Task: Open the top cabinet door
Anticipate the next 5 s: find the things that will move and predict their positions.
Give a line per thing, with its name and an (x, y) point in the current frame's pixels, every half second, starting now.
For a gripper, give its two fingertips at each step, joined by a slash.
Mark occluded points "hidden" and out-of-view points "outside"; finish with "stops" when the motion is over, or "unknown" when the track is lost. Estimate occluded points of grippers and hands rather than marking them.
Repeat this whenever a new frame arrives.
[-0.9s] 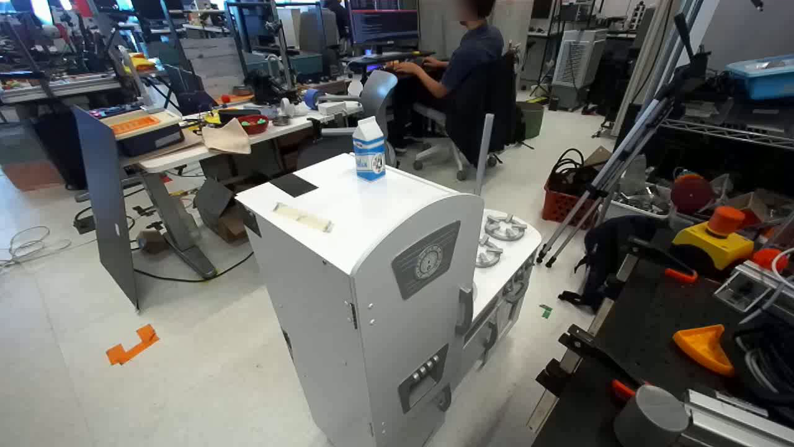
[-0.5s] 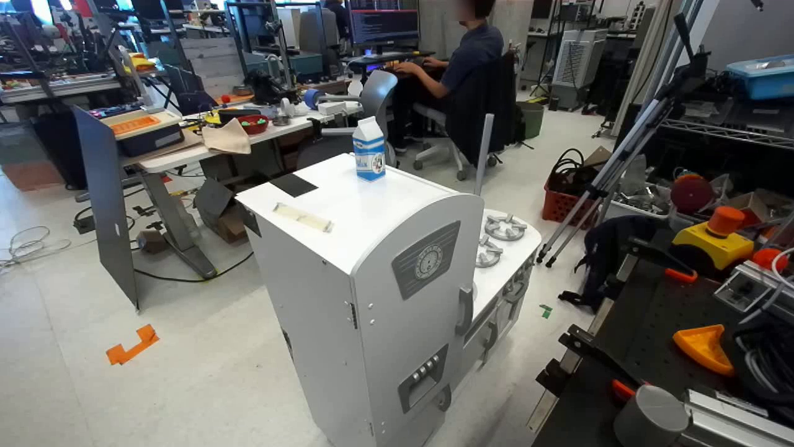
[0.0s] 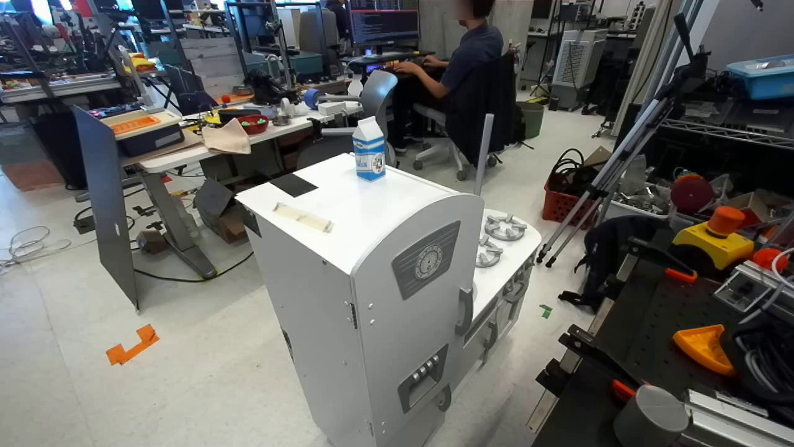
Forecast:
grey toy cabinet door with arched top: (417, 315) (417, 315) (417, 315) (417, 315) (417, 315) (419, 316) (428, 320) (447, 362) (449, 375) (451, 368) (452, 363)
gripper: outside outside (698, 111)/(667, 105) (542, 160)/(499, 156) (483, 182)/(440, 183) (473, 204)/(429, 211) (488, 231)/(443, 241) (525, 256)/(481, 276) (525, 251)/(481, 269) (512, 223)/(468, 234) (512, 223)/(468, 235)

